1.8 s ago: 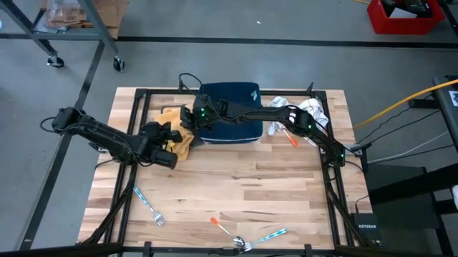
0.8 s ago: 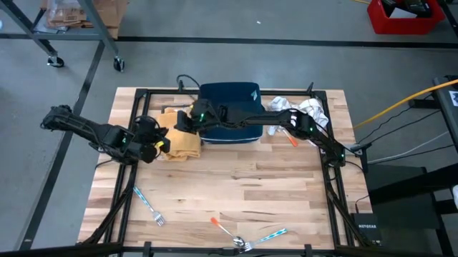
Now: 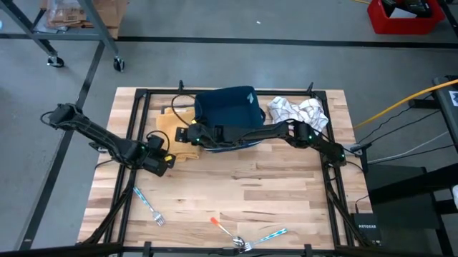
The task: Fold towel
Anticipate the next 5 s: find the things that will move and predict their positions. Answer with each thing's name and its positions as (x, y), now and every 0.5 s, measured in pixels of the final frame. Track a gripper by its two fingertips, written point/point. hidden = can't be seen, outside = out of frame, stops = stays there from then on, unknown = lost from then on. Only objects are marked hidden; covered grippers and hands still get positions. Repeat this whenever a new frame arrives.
robot's left gripper: (168, 152)/(168, 152) (164, 150)/(164, 150) (176, 147)/(176, 147) (184, 148)/(184, 148) stops
robot's right gripper: (179, 133)/(184, 134) (173, 117)/(177, 118) (172, 110)/(176, 110) (235, 100)/(241, 98) (257, 101)/(264, 99) (280, 107)/(286, 105) (287, 117)/(292, 115) (290, 113)/(295, 111) (281, 109)/(286, 107) (284, 109)/(285, 109) (287, 107)/(287, 107)

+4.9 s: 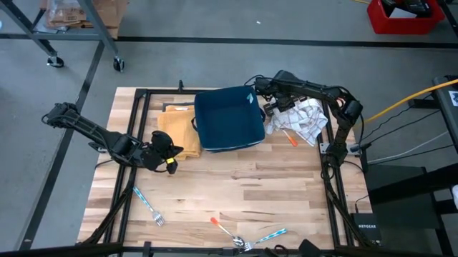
white checkered towel: (297, 119) (293, 118) (289, 120) (285, 125) (276, 140) (265, 155) (260, 163) (260, 163) (260, 164) (261, 166) (261, 169)
robot's left gripper: (184, 149)/(184, 149) (184, 149)/(184, 149) (192, 146)/(193, 147) (205, 136)/(206, 136) (221, 141)/(221, 141) (236, 139)/(236, 139) (235, 143)/(235, 152) (234, 160)/(233, 169) (237, 155)/(237, 163) (233, 145)/(234, 153) (233, 144)/(234, 150)
robot's right gripper: (288, 109)/(288, 109) (268, 94)/(268, 94) (263, 102)/(264, 102) (254, 131)/(254, 131) (248, 154)/(248, 154) (252, 174)/(252, 174) (253, 177)/(253, 177) (253, 177)/(253, 177) stops

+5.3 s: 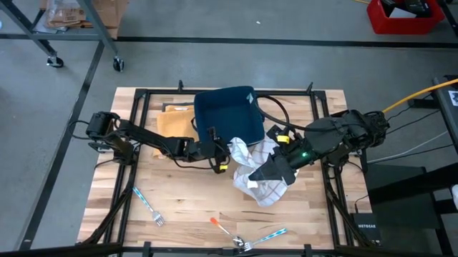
white checkered towel: (262, 171) (262, 171) (260, 170) (240, 152) (213, 147) (222, 137) (226, 132) (225, 109) (223, 100) (218, 131) (223, 178)
robot's left gripper: (233, 143)/(234, 150) (234, 145)/(235, 150) (229, 148)/(229, 148) (194, 120)/(194, 120) (165, 104)/(165, 104) (159, 94)/(159, 94) (139, 83)/(139, 83) (133, 47)/(133, 47) (139, 43)/(139, 43) (139, 102)/(139, 102) (159, 173)/(159, 173)
robot's right gripper: (250, 178)/(250, 178) (250, 178)/(250, 178) (245, 166)/(245, 166) (245, 136)/(245, 136) (265, 110)/(265, 110) (288, 101)/(288, 101) (297, 96)/(297, 96) (303, 55)/(303, 55) (305, 51)/(305, 51) (299, 110)/(299, 110) (301, 168)/(301, 168)

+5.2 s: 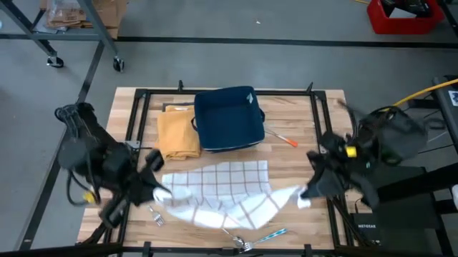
white checkered towel: (225, 196) (235, 216) (230, 208) (229, 204) (227, 199) (227, 199) (227, 201) stops
robot's left gripper: (170, 193)/(170, 193) (191, 239)/(191, 239) (191, 203)/(191, 203) (187, 178)/(187, 178) (176, 169)/(176, 169) (172, 171)/(172, 171) (165, 167)/(165, 167) (173, 189)/(173, 189) (179, 219)/(179, 219) (178, 236)/(178, 236) (181, 239)/(181, 244)
robot's right gripper: (300, 196)/(300, 196) (302, 243)/(302, 243) (274, 196)/(274, 196) (267, 152)/(267, 152) (253, 141)/(253, 141) (249, 137)/(249, 137) (266, 150)/(266, 150) (277, 177)/(277, 177) (280, 204)/(280, 204) (279, 212)/(279, 212) (276, 213)/(279, 209)

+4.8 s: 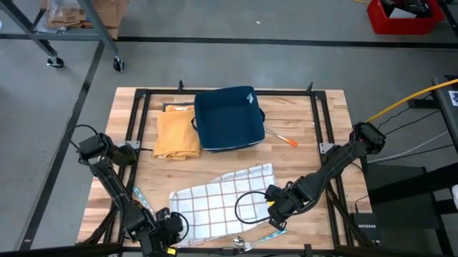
white checkered towel: (227, 204) (227, 204) (228, 203) (231, 196) (242, 191) (247, 189) stops
robot's left gripper: (179, 237)/(180, 239) (183, 230)/(184, 236) (185, 218)/(186, 221) (198, 222)/(198, 224) (223, 216)/(223, 218) (236, 214)/(237, 215) (235, 217)/(234, 222) (240, 211)/(238, 217) (237, 198)/(235, 205) (204, 204)/(201, 210) (207, 213)/(203, 219)
robot's right gripper: (277, 212)/(279, 210) (268, 217)/(271, 213) (267, 209)/(268, 207) (261, 183)/(261, 183) (266, 161)/(267, 160) (271, 163)/(272, 162) (269, 169)/(274, 166) (283, 162)/(289, 156) (288, 180)/(295, 177) (243, 216)/(251, 214) (243, 233)/(250, 230)

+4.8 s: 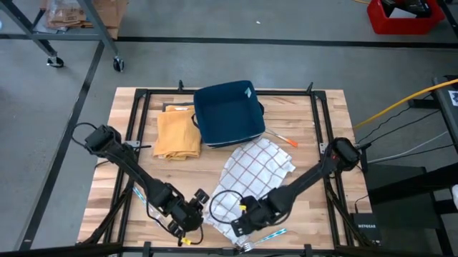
white checkered towel: (248, 188) (248, 188) (248, 188) (249, 189) (250, 190) (248, 194) (246, 198) (249, 194) (254, 188) (258, 184) (257, 184)
robot's left gripper: (204, 214)/(200, 219) (210, 214)/(206, 219) (209, 214)/(206, 219) (210, 215)/(207, 220) (209, 216)/(209, 217) (204, 217)/(204, 217) (195, 220)/(195, 221) (215, 206)/(215, 206) (229, 192)/(229, 193) (243, 179)/(241, 183) (246, 169)/(244, 176)
robot's right gripper: (242, 230)/(249, 228) (243, 234)/(250, 231) (239, 237)/(246, 233) (238, 234)/(245, 232) (240, 235)/(244, 233) (230, 243)/(231, 243) (229, 242)/(229, 242) (244, 228)/(245, 228) (260, 214)/(261, 214) (266, 201)/(268, 201) (261, 207)/(266, 206)

